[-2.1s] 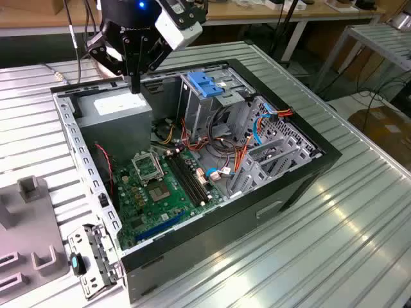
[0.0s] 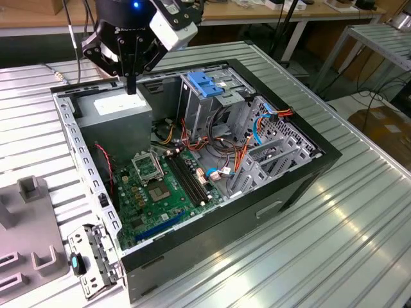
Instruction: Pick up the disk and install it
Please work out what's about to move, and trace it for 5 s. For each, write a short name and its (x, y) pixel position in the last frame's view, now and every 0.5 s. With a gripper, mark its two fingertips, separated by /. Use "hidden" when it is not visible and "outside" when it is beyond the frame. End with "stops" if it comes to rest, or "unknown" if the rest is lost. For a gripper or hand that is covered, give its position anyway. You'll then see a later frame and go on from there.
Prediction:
gripper: (133, 93)/(133, 93) (133, 93)/(132, 93) (132, 93)/(131, 93) (131, 94)/(130, 94) (130, 94)/(130, 94) (129, 94)/(129, 94) (128, 94)/(128, 94) stops

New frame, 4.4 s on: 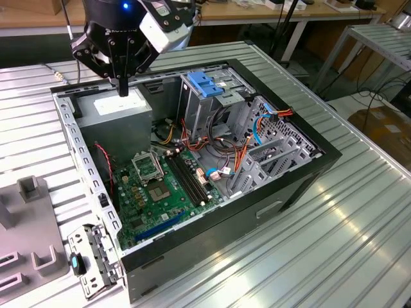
gripper: (126, 95)/(125, 95) (125, 95)/(125, 95) (124, 95)/(124, 95) (124, 96)/(123, 96) (123, 96)/(122, 96) (122, 96)/(121, 96) (121, 96)/(121, 96) (120, 96)/(120, 97) stops

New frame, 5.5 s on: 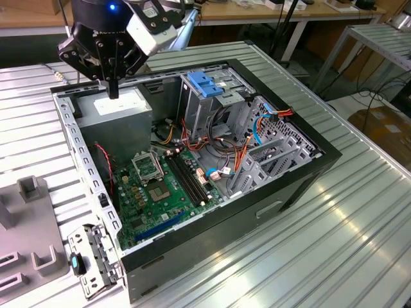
gripper: (116, 97)/(116, 97) (116, 98)/(115, 98) (115, 98)/(114, 98) (114, 98)/(113, 98) (113, 98)/(112, 98) (112, 98)/(112, 99) (111, 99)/(111, 99) (110, 99)/(109, 99) (106, 100)/(106, 100) (103, 101)/(103, 101) (100, 101)/(100, 101)

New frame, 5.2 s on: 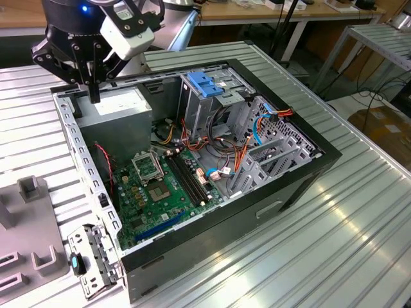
gripper: (98, 102)/(98, 102) (95, 103)/(95, 103) (92, 103)/(91, 103) (89, 104)/(89, 104) (86, 105)/(86, 105) (83, 105)/(83, 105) (80, 106)/(80, 106) (76, 107)/(76, 107) (74, 108)/(73, 108) (71, 108)/(71, 108) (69, 109)/(68, 109)

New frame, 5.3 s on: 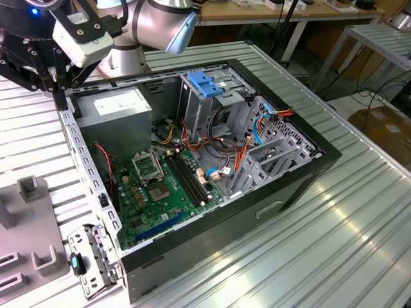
gripper: (66, 109)/(66, 109) (63, 110)/(63, 110) (58, 111)/(58, 111) (52, 113)/(51, 113) (46, 114)/(45, 114) (41, 115)/(41, 115) (37, 116)/(37, 116) (33, 117)/(33, 117) (29, 118)/(28, 118) (25, 119)/(24, 119) (21, 120)/(20, 120)

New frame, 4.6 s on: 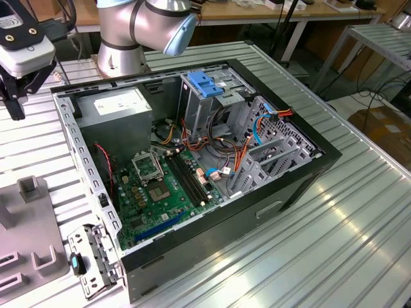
gripper: (24, 119)/(23, 119) (20, 120)/(20, 120) (15, 121)/(15, 121) (11, 122)/(11, 122) (6, 123)/(6, 123) (2, 124)/(1, 125) outside outside outside outside outside

